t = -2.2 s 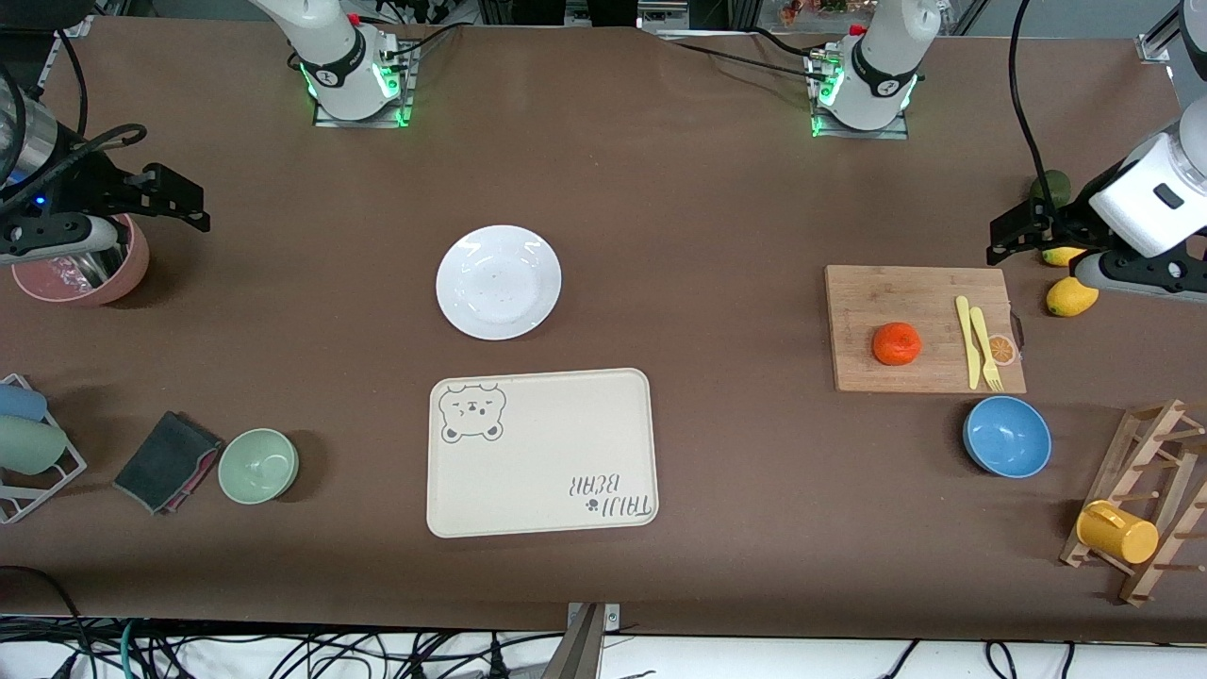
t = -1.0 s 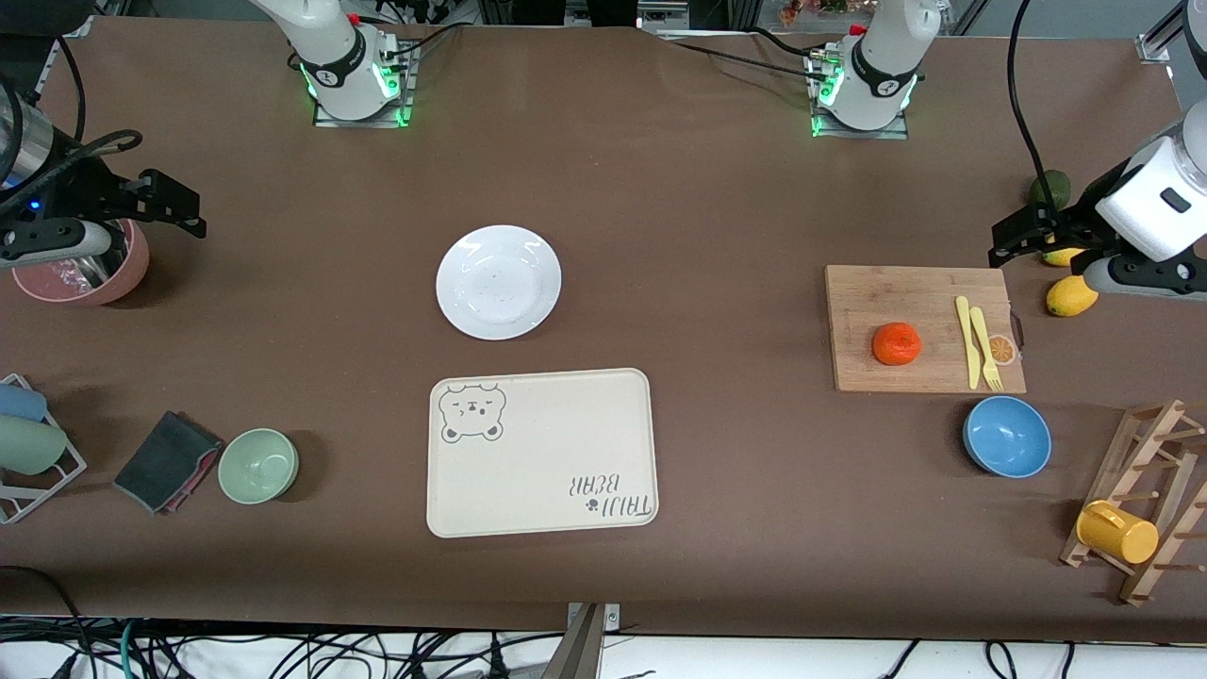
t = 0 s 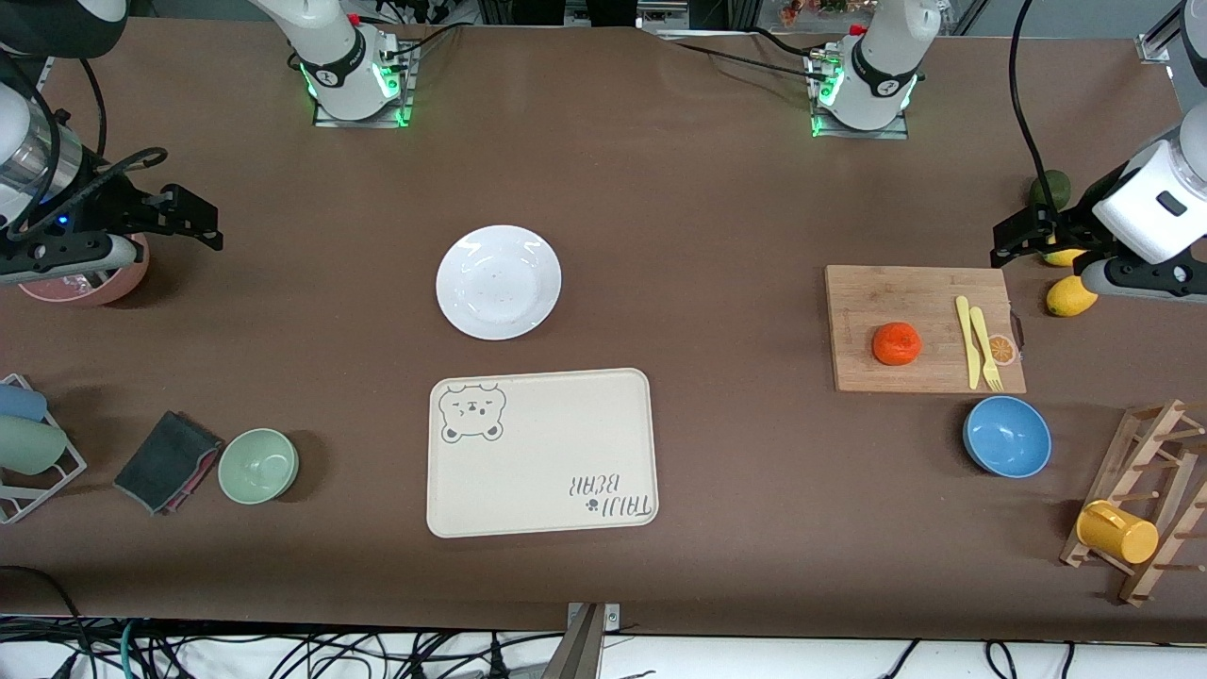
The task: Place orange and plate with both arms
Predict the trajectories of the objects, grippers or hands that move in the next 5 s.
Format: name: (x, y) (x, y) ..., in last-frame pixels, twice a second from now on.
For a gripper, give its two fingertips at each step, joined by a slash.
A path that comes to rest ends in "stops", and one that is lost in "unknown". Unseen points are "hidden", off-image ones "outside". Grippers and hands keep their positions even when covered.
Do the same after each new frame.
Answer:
orange: (896, 343) (896, 343) (896, 343) (896, 343) (896, 343) (850, 334) (741, 311) hidden (519, 284) stops
robot's left gripper: (996, 259)/(1072, 267) (974, 270)/(1046, 278) (888, 344)/(943, 350) (875, 351)/(927, 358) (874, 337)/(922, 344) (861, 341)/(900, 346) (657, 287)/(698, 285) (516, 268)/(553, 262) (495, 276)/(538, 269) (549, 298)/(600, 285) (739, 340)/(796, 336)
robot's right gripper: (144, 256)/(216, 244) (142, 254)/(215, 242) (143, 253)/(215, 242) (143, 253)/(215, 242) (143, 253)/(215, 242) (143, 253)/(215, 242) (143, 253)/(215, 242) (143, 253)/(215, 242) (142, 253)/(215, 242) (144, 254)/(216, 243) (219, 269)/(277, 256)

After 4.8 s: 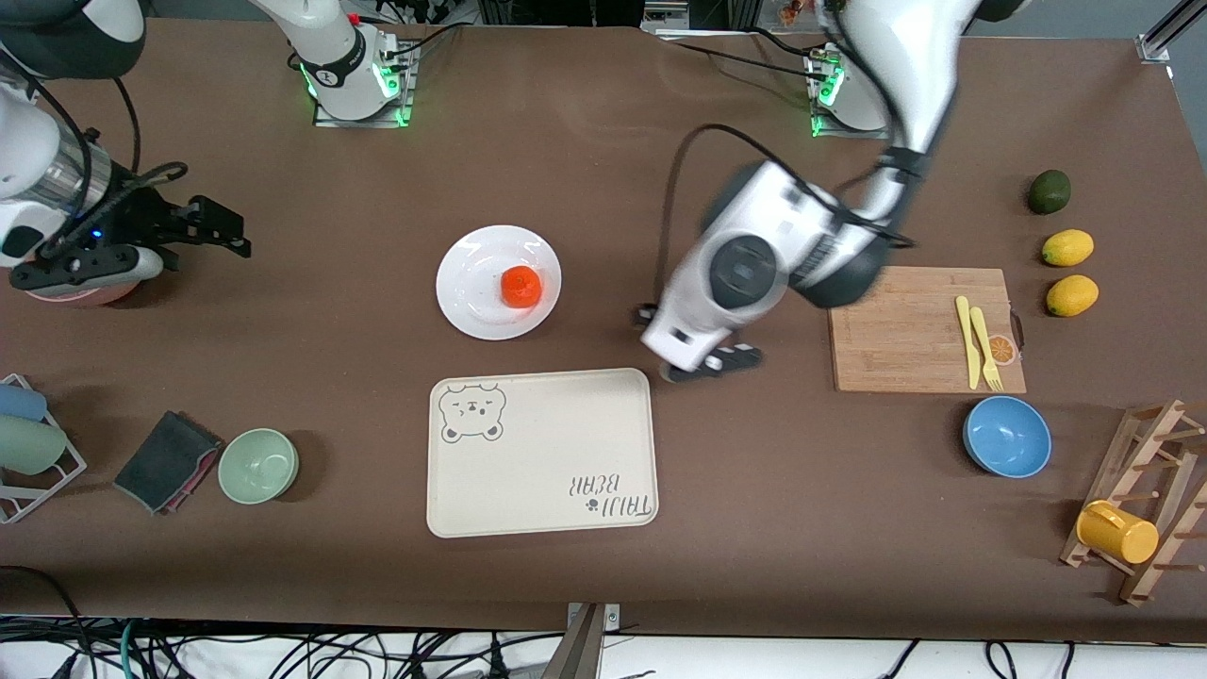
robot's left gripper: (652, 317)/(709, 308) (834, 359)/(890, 362) (961, 366)/(1020, 368) (1024, 336)/(1096, 336) (1011, 271)/(1085, 284) (1016, 251)/(1093, 269) (1018, 240)/(1093, 257) (1007, 244)/(1081, 262) (999, 246)/(1073, 264) (1031, 251)/(1109, 268) (1025, 252)/(1102, 269)
robot's right gripper: (181, 264)/(246, 251) (279, 274)/(324, 256) (318, 279)/(343, 254) (352, 292)/(368, 266) (379, 311)/(395, 286) (404, 321)/(420, 298) (415, 321)/(425, 306) (419, 314)/(427, 302) (420, 305)/(429, 293) (433, 306)/(442, 294) (436, 301)/(446, 290)

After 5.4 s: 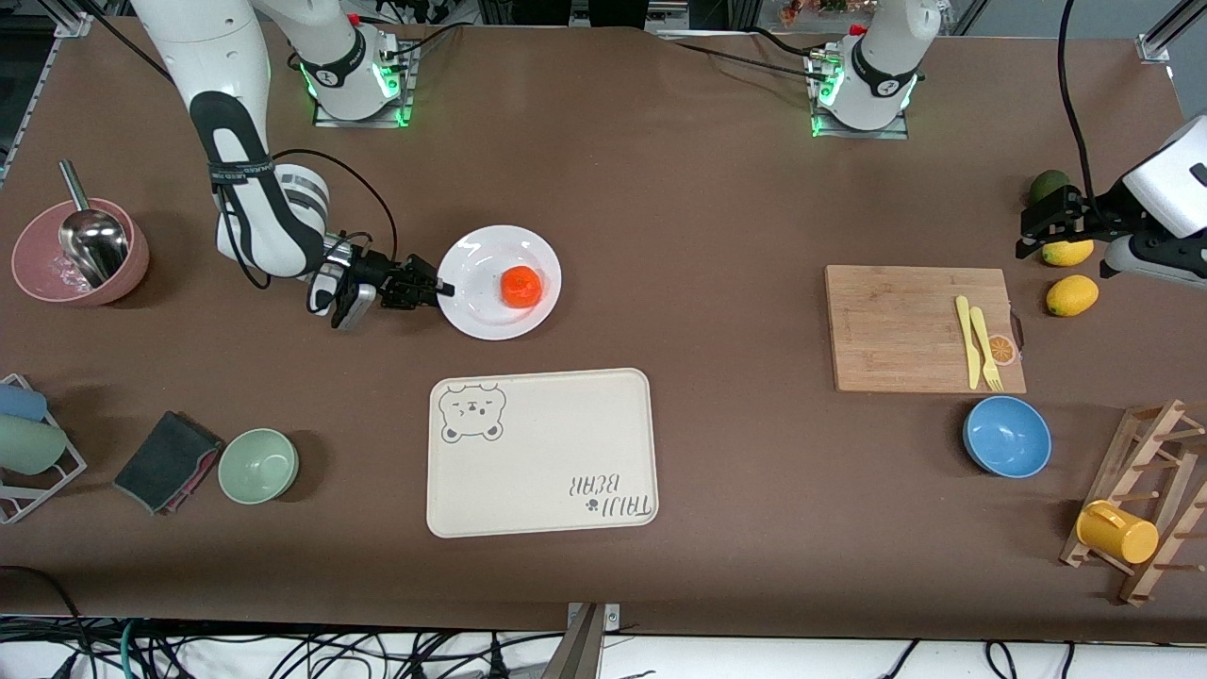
orange: (521, 287) (521, 287) (521, 287) (523, 290) (526, 294) (528, 314) (534, 354) (541, 402) (554, 434) (563, 458) (558, 458)
white plate: (498, 283) (498, 283) (498, 283) (501, 286) (503, 288) (505, 307) (511, 343) (521, 389) (533, 421) (543, 446) (538, 447)
robot's right gripper: (443, 301)/(453, 290) (448, 299)/(454, 292) (450, 297)/(452, 295) (452, 296)/(453, 295) (455, 299)/(456, 298) (454, 313)/(455, 312) (457, 344)/(458, 344) (465, 390)/(466, 390) (485, 435)/(486, 435) (489, 443)/(490, 443) (467, 445)/(481, 444)

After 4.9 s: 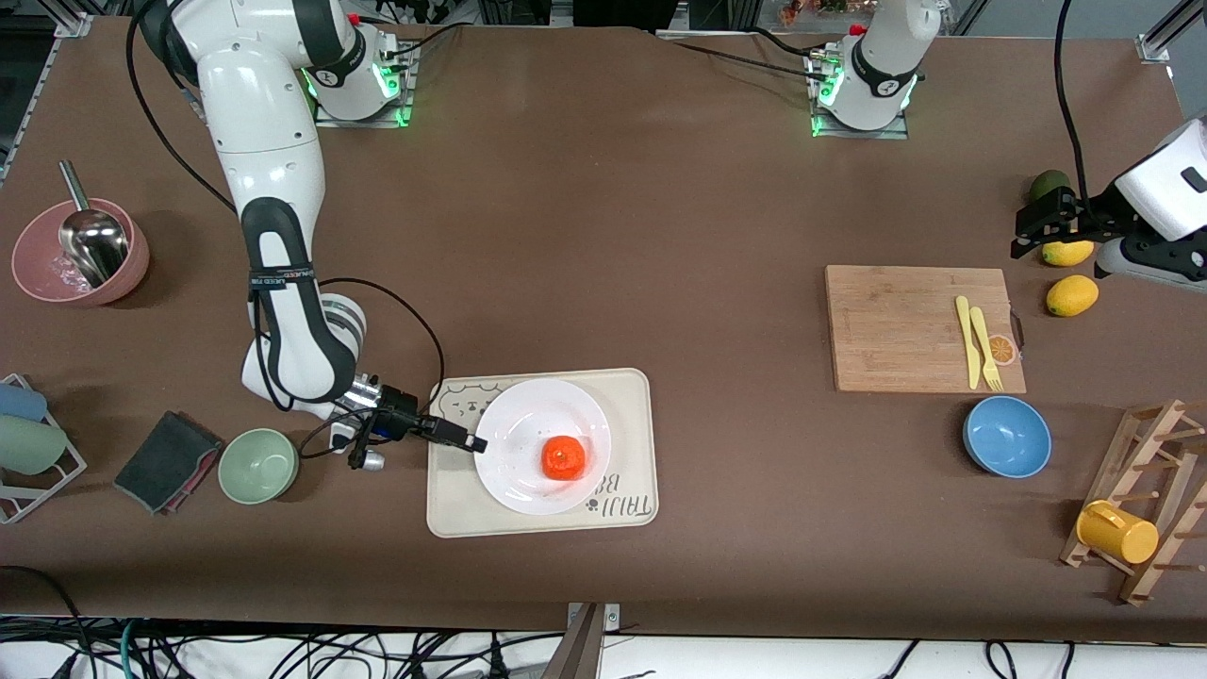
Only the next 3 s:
robot's right gripper: (477, 445)/(486, 445) (407, 442)/(435, 438) (324, 429)/(364, 428) (228, 403)/(289, 399) (148, 372)/(215, 371) (112, 338)/(179, 334) (58, 227)/(130, 225)

